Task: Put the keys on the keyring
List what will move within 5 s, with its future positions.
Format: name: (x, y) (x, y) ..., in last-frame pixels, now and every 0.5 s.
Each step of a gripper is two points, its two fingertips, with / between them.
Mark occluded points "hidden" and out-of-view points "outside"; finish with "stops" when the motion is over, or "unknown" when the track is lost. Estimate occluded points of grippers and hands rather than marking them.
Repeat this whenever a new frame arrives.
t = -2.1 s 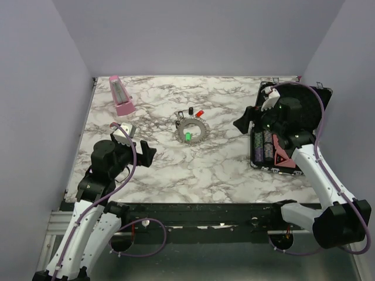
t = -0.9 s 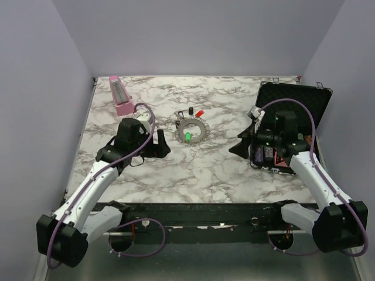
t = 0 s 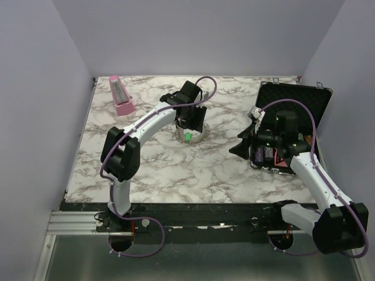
robot's left gripper: (194, 129)/(202, 131) (182, 136)/(192, 139) (139, 144)/(157, 149) (133, 140)/(153, 145) stops
robot's right gripper: (230, 149)/(238, 136) (220, 154)/(225, 142) (199, 141)/(206, 141) (198, 130)/(204, 124) (199, 139)/(202, 133) (199, 141)/(201, 136) (200, 141)/(202, 137) (200, 141)/(202, 138) (201, 140)/(202, 137) (203, 139)/(205, 137) (203, 137)/(204, 136)

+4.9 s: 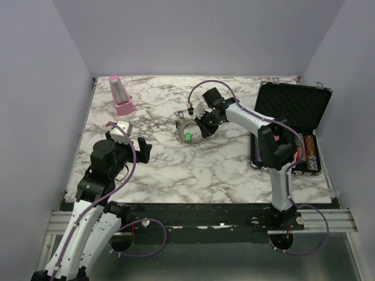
grey disc keyring with tagged keys: (192, 129) (192, 129) (192, 130) (196, 131) (223, 149) (231, 158) (220, 156) (217, 155) stops
robot's left gripper: (131, 140)/(151, 144) (131, 140)/(151, 144) (131, 140)/(151, 144) (131, 140)/(151, 144) (130, 139)/(150, 144) (130, 139)/(149, 144) (128, 139)/(148, 143) (128, 139)/(148, 143) (128, 139)/(148, 143) (128, 139)/(148, 142) (127, 136)/(141, 131)
robot's right gripper: (203, 137)/(204, 136) (203, 138)/(204, 137) (204, 139)/(204, 139) (205, 125)/(205, 125) (229, 137)/(229, 137) (227, 141)/(227, 141) (199, 154)/(199, 154) (196, 152)/(198, 150) (197, 150)/(199, 146) (197, 151)/(198, 147) (211, 147)/(213, 139)

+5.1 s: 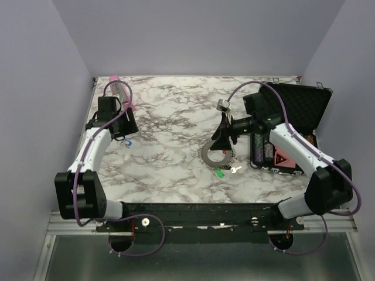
robot's left gripper: (124, 133)/(138, 129) (120, 138)/(127, 137) (122, 139)/(127, 139) (122, 140)/(127, 140) (123, 138)/(128, 139) (124, 138)/(128, 139) (126, 140)/(126, 140) (119, 135)/(131, 133) (122, 146)/(134, 141) (123, 144)/(130, 140) (120, 142)/(127, 139)

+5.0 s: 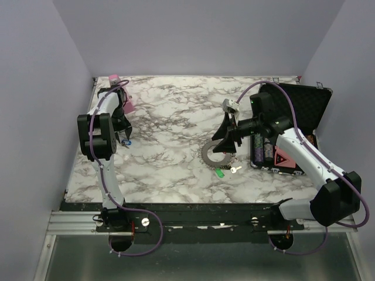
pink metronome: (121, 97) (121, 97) (121, 97) (121, 97) (121, 97) (121, 97) (121, 97) (120, 103) (118, 117) (117, 131) (122, 140)
key with blue tag: (127, 143) (127, 143) (127, 143) (127, 143) (127, 143) (127, 143) (127, 143) (127, 144) (127, 146) (128, 149) (131, 159)
robot's left gripper: (120, 142)/(127, 139) (121, 141)/(126, 140) (110, 124)/(127, 117) (108, 92)/(125, 85) (107, 71)/(122, 67) (110, 88)/(123, 83) (109, 83)/(121, 78) (109, 86)/(118, 83) (103, 107)/(113, 103) (106, 121)/(116, 116) (110, 127)/(120, 123)

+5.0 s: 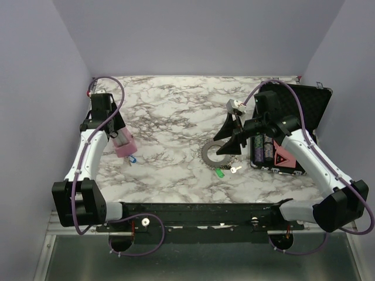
pink metronome: (122, 140) (122, 122) (120, 101) stops
robot's left gripper: (110, 127)/(120, 123) (110, 106)/(120, 102) (108, 89)/(117, 85) (104, 96)/(120, 90) (96, 97)/(115, 88) (119, 158)/(131, 149) (123, 161)/(130, 155) (123, 155)/(127, 151) (122, 156)/(127, 152) (124, 156)/(126, 154) (125, 154)/(125, 154)

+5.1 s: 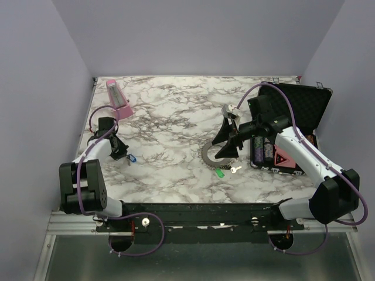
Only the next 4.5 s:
key with blue tag: (131, 159) (131, 156) hidden (196, 150) (203, 157) (205, 159) (207, 162) (210, 168) (215, 176) (215, 177)
robot's left gripper: (125, 153)/(125, 153) (130, 145)/(130, 145) (163, 136)/(163, 136) (195, 142)/(195, 142) (202, 153)/(202, 153) (204, 154)/(204, 154) (204, 154)/(204, 154) (189, 155)/(196, 169) (202, 169)/(205, 180) (209, 168)/(211, 173)
robot's right gripper: (215, 156)/(212, 143) (216, 159)/(213, 146) (219, 164)/(213, 148) (209, 154)/(206, 142) (210, 156)/(209, 151) (207, 158)/(206, 154) (206, 157)/(206, 157) (213, 165)/(213, 165) (216, 173)/(216, 173) (215, 172)/(215, 172)

